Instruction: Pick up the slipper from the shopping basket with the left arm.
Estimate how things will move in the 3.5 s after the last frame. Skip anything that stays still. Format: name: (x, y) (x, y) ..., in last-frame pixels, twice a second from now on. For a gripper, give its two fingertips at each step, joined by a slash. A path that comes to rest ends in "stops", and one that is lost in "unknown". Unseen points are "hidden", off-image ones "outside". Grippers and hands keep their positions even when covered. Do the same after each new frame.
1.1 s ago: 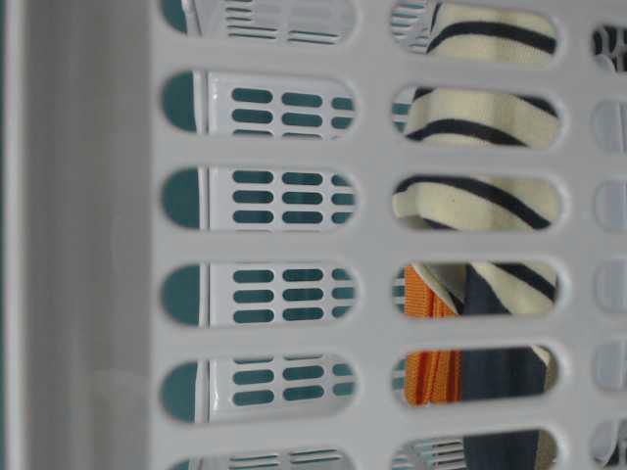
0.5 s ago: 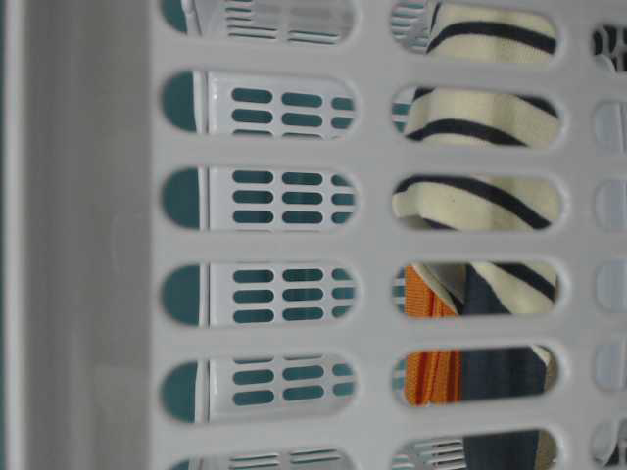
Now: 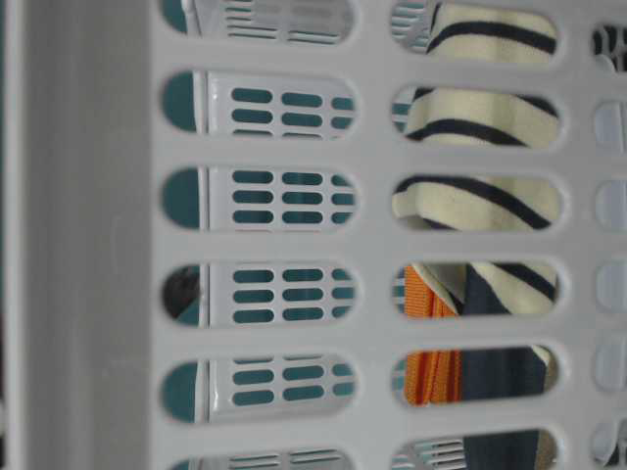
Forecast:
cream and navy striped slipper: (490, 245) (491, 245) (493, 244) (464, 245) (278, 254) (126, 262) (128, 262) (134, 262)
black and white robot gripper: (186, 152)/(220, 245) (379, 147)/(382, 192) (476, 144)/(468, 170) (467, 145)/(463, 170) (278, 157)/(275, 179) (123, 166)/(120, 186) (126, 166)/(123, 186) (132, 166)/(129, 186)

